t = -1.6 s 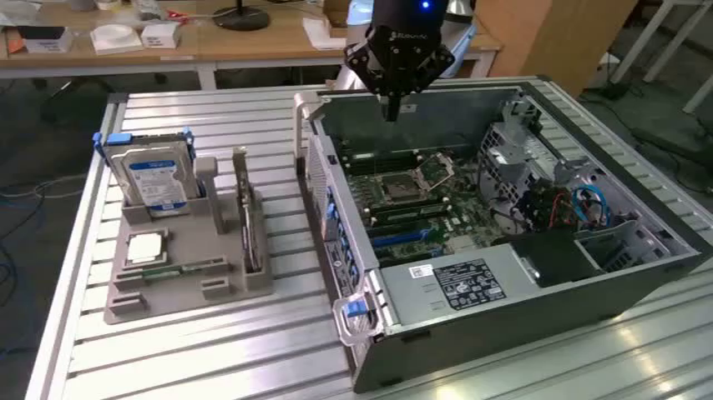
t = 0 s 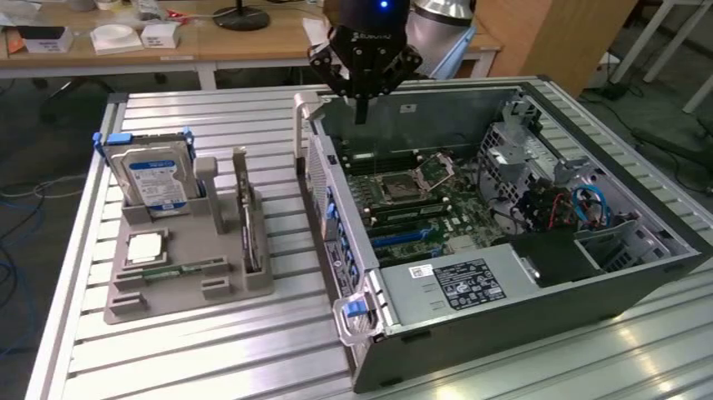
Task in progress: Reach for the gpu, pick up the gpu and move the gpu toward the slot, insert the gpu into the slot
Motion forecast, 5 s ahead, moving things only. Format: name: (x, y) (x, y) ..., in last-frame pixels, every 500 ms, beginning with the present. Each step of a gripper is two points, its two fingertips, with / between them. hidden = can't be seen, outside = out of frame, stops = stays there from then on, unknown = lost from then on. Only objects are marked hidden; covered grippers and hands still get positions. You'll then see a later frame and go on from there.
gripper: (357, 121)/(357, 121) (347, 122)/(347, 122) (338, 123)/(337, 123) (327, 124)/(327, 124) (316, 125)/(316, 125) (306, 127)/(306, 127) (296, 128)/(296, 128) (286, 129)/(285, 129) (275, 130)/(275, 130) (264, 132)/(264, 132) (255, 133)/(255, 133)

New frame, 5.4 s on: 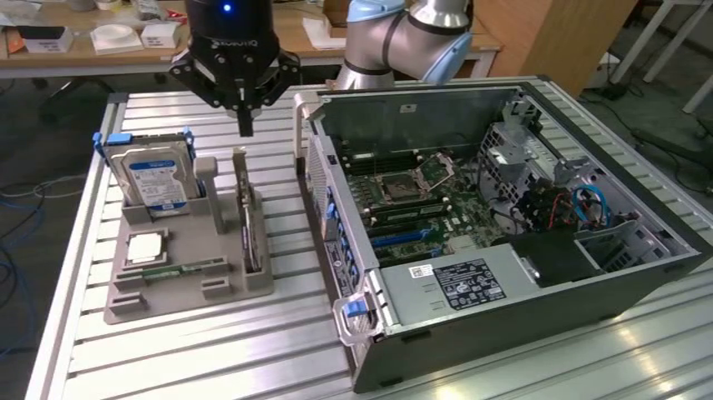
gripper: (247, 134)/(247, 134) (238, 135)/(238, 135) (237, 135)/(237, 135) (237, 135)/(237, 135) (238, 135)/(236, 135) (249, 135)/(225, 136) (256, 139)/(218, 143) (256, 145)/(219, 149) (257, 150)/(220, 155) (257, 156)/(221, 161) (258, 162)/(223, 166)

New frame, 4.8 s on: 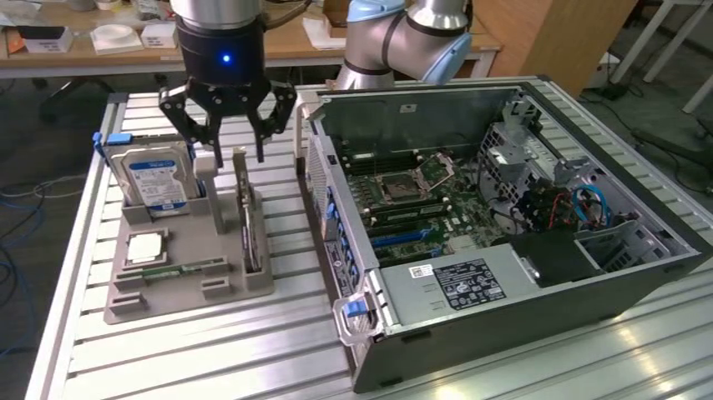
gripper: (258, 160)/(222, 164) (259, 165)/(223, 169) (259, 172)/(224, 176) (256, 180)/(221, 185) (257, 186)/(223, 190) (258, 191)/(224, 194) (259, 196)/(225, 200) (259, 200)/(226, 204) (259, 205)/(227, 209) (259, 209)/(227, 213) (257, 214)/(225, 218)

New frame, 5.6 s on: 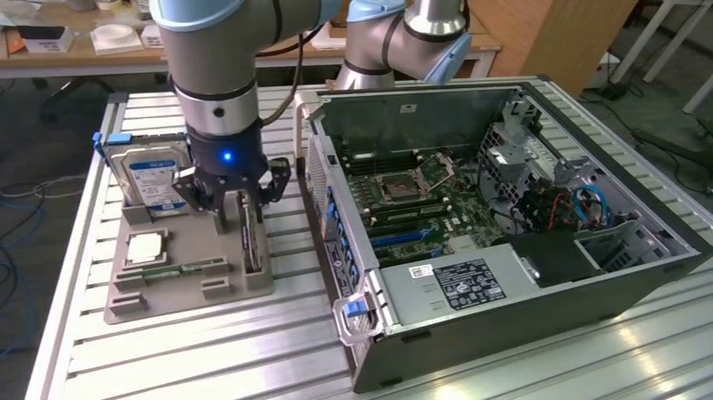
gripper: (258, 220)/(227, 224) (259, 220)/(227, 225) (260, 223)/(228, 228) (262, 224)/(232, 229) (263, 224)/(232, 229) (262, 224)/(233, 229) (255, 226)/(240, 228) (253, 226)/(242, 228) (253, 226)/(242, 228) (253, 226)/(242, 228) (252, 221)/(241, 222)

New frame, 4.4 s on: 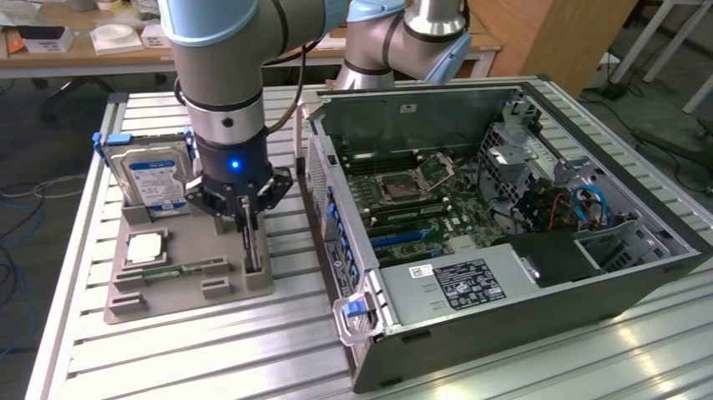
graphics card: (247, 216) (246, 211) (244, 204) (242, 196) (240, 186) (237, 176) (235, 164) (232, 151) (230, 137) (231, 123) (247, 119)
gripper: (253, 226)/(242, 228) (253, 223)/(241, 224) (251, 212)/(239, 214) (249, 202)/(237, 204) (248, 192)/(235, 193) (246, 179)/(233, 181) (244, 166)/(230, 167) (242, 152)/(227, 153) (239, 137)/(224, 138) (238, 121)/(222, 122) (254, 118)/(239, 119)

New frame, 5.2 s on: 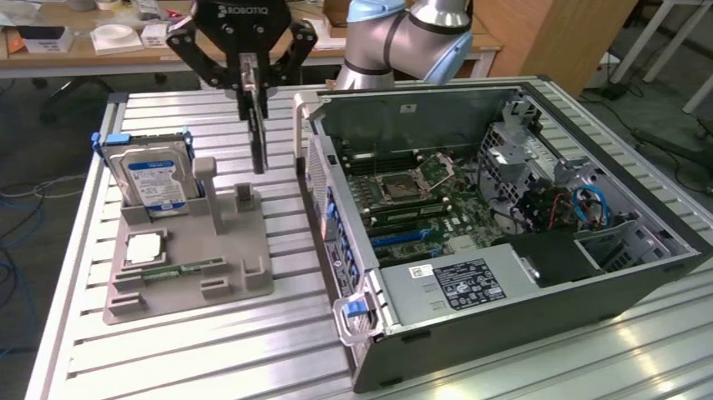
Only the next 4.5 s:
graphics card: (254, 117) (272, 116) (289, 114) (306, 113) (323, 112) (338, 111) (352, 110) (363, 109) (372, 108) (379, 108)
gripper: (261, 117)/(246, 118) (277, 115)/(263, 116) (293, 113)/(279, 114) (309, 111)/(295, 112) (324, 109)/(310, 110) (338, 108)/(325, 109) (351, 107)/(338, 108) (362, 106)/(349, 107) (370, 105)/(357, 106) (377, 104)/(364, 105)

